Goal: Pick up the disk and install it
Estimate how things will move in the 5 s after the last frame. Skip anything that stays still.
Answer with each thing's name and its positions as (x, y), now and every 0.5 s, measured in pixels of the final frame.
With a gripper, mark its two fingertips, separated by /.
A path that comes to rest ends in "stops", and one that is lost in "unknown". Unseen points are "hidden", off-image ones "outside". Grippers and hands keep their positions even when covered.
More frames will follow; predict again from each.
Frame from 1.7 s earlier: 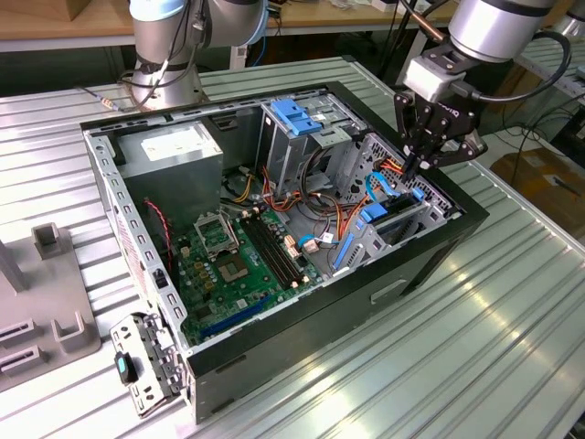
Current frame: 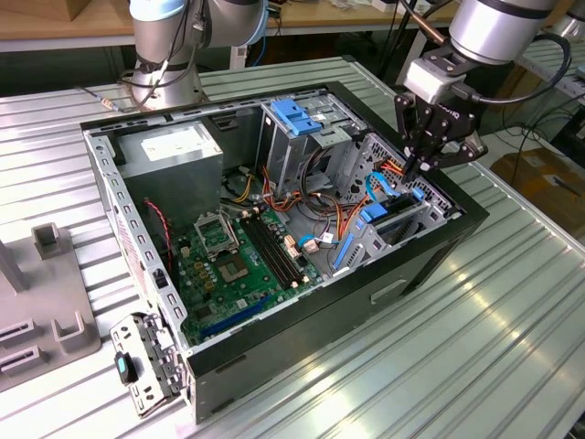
black SATA power connector: (407, 177) (407, 179) (407, 181) (407, 182) (407, 184) (406, 185) (404, 185) (404, 187) stops
gripper: (411, 171)/(414, 174) (411, 172)/(414, 175) (411, 174)/(414, 177) (411, 176)/(414, 179) (411, 176)/(414, 179) (410, 176)/(414, 180) (409, 177)/(413, 180) (406, 180)/(410, 183) (407, 182)/(411, 185) stops

